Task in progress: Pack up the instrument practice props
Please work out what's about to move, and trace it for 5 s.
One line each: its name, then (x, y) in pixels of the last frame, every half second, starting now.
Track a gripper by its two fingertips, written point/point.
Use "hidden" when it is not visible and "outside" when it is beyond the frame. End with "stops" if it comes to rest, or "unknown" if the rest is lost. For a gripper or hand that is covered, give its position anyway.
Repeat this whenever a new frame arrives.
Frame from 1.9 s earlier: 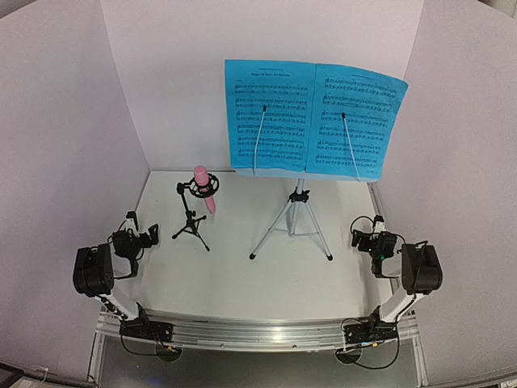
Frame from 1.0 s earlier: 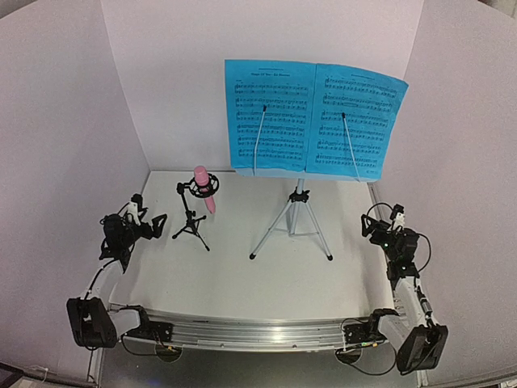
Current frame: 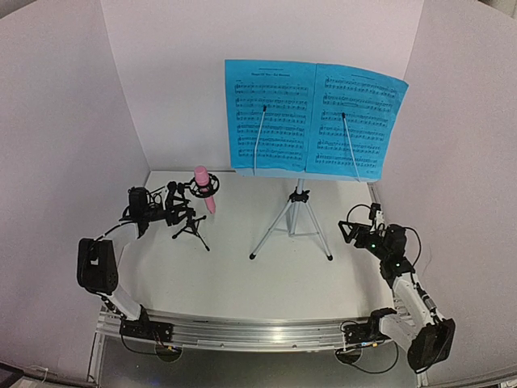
pink microphone: (204, 188) (204, 182) (209, 199) (211, 210) (210, 209) (211, 208) (211, 208) (211, 208) (212, 208) (211, 211) (216, 214)
black tripod microphone stand: (194, 208) (194, 206) (199, 223) (202, 233) (203, 232) (203, 231) (204, 231) (204, 231) (204, 231) (205, 235) (206, 238)
left gripper: (193, 210)/(190, 200) (192, 205)/(191, 200) (195, 222)/(195, 218) (198, 233)/(198, 229) (198, 234)/(198, 230) (199, 234)/(199, 230) (199, 234)/(199, 230) (199, 234)/(199, 230) (200, 234)/(200, 230) (200, 237)/(200, 233) (202, 239)/(202, 235)
right gripper: (338, 223)/(341, 221) (336, 221)/(338, 219) (301, 240)/(303, 237) (233, 253)/(235, 250) (201, 246)/(203, 242) (197, 243)/(199, 239) (198, 242)/(199, 238) (198, 241)/(200, 237) (199, 240)/(200, 236) (199, 245)/(200, 241) (200, 249)/(200, 243)

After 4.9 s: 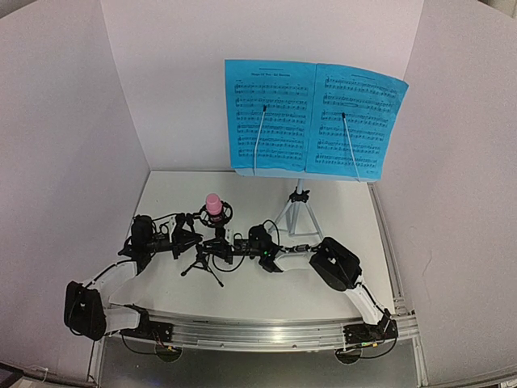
right gripper: (200, 249)/(200, 243) (200, 250)/(201, 244) (206, 258)/(205, 247) (204, 250)/(204, 241) (200, 239)/(201, 234) (201, 240)/(203, 236) (199, 241)/(202, 237) (199, 240)/(201, 236) (200, 242)/(201, 237) (200, 245)/(202, 239) (199, 247)/(201, 240)

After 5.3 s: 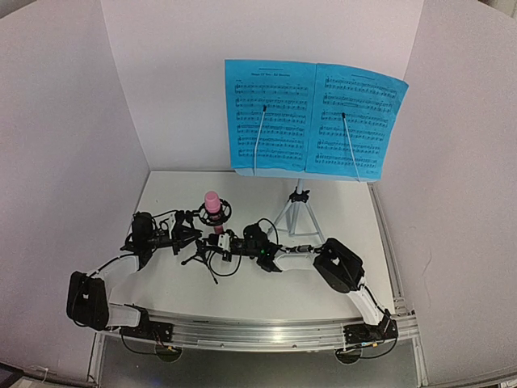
pink microphone: (214, 211) (215, 216) (216, 218) (216, 220) (216, 221) (216, 221) (217, 225) (216, 243) (217, 251) stops
black tripod microphone stand: (205, 234) (205, 237) (206, 238) (206, 239) (206, 240) (206, 240) (206, 243) (205, 257) (206, 262) stops
left gripper: (202, 235)/(202, 231) (202, 238)/(202, 234) (198, 235)/(197, 224) (194, 233)/(193, 214) (192, 231)/(192, 212) (195, 229)/(196, 220) (195, 233)/(197, 224) (194, 251)/(197, 242) (195, 259)/(197, 249) stops
right gripper: (199, 247)/(200, 240) (204, 268)/(204, 251) (205, 272)/(204, 252) (205, 275)/(205, 252) (205, 277)/(205, 253) (205, 277)/(205, 253) (206, 278)/(206, 254) (208, 287)/(209, 263) (212, 296)/(212, 272) (219, 301)/(219, 276) (225, 295)/(228, 273)

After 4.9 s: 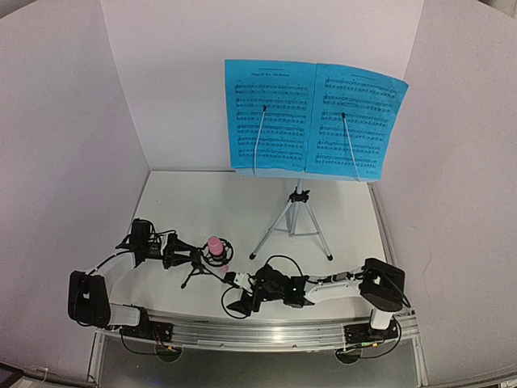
pink microphone: (218, 252) (218, 253) (218, 254) (218, 253) (215, 248) (217, 229) (229, 206) (239, 216) (234, 235) (224, 245) (217, 245)
black tripod microphone stand: (206, 263) (206, 263) (206, 263) (206, 263) (206, 263) (206, 262) (205, 259) (201, 233) (199, 210) (200, 199) (200, 198)
left gripper: (195, 259)/(198, 250) (195, 259)/(198, 250) (195, 259)/(198, 251) (195, 259)/(198, 251) (195, 259)/(198, 250) (195, 259)/(198, 249) (194, 255)/(197, 245) (193, 231)/(194, 222) (192, 207)/(193, 199) (189, 196)/(188, 186) (176, 196)/(169, 179)
right gripper: (225, 306)/(225, 281) (225, 263)/(234, 249) (208, 251)/(218, 240) (206, 251)/(213, 242) (203, 245)/(209, 237) (206, 226)/(213, 216) (222, 200)/(232, 185) (235, 206)/(246, 191) (229, 222)/(238, 207) (217, 229)/(229, 215) (208, 227)/(221, 216)

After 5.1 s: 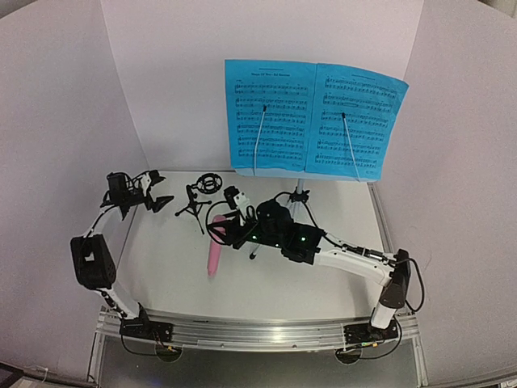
pink microphone: (216, 245) (197, 237) (186, 227) (184, 223) (163, 223) (153, 222) (154, 216) stops
left gripper: (174, 196)/(166, 178) (175, 231)/(178, 205) (187, 243)/(185, 226) (190, 235)/(188, 231) (172, 227)/(172, 224) (160, 225)/(158, 220) (159, 220)/(159, 215) (159, 219)/(159, 213) (160, 219)/(160, 213) (161, 207)/(160, 201) (167, 171)/(165, 167)
right gripper: (207, 226)/(220, 216) (190, 221)/(201, 213) (178, 210)/(192, 204) (180, 203)/(193, 197) (184, 220)/(193, 218) (190, 223)/(199, 223) (190, 226)/(200, 226) (190, 226)/(200, 226) (190, 226)/(200, 226) (190, 236)/(201, 228) (205, 234)/(220, 211)

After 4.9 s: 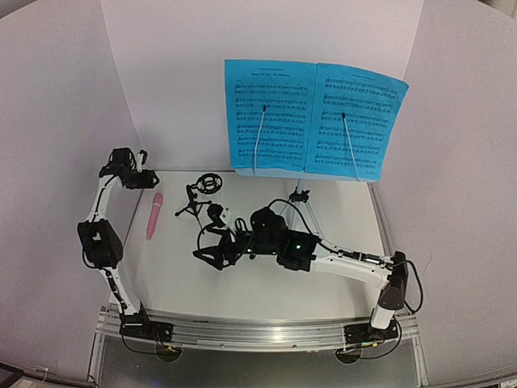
blue sheet music page: (269, 115) (269, 115) (269, 115) (267, 114) (266, 114) (259, 115) (259, 116) (227, 124) (187, 167) (163, 215) (166, 244)
left gripper: (159, 182)/(158, 177) (189, 146)/(187, 142) (221, 130)/(215, 120) (227, 136)/(225, 122) (218, 125)/(210, 116) (227, 137)/(219, 125) (230, 135)/(229, 132) (202, 138)/(202, 135) (162, 174)/(161, 171) (148, 218)/(147, 215) (153, 242)/(152, 240)
right gripper: (193, 253)/(205, 228) (232, 186)/(251, 172) (242, 138)/(256, 142) (246, 133)/(260, 132) (247, 136)/(259, 135) (250, 135)/(257, 134) (250, 135)/(257, 134) (250, 137)/(258, 136) (245, 140)/(261, 138) (242, 142)/(263, 138) (242, 143)/(263, 138)

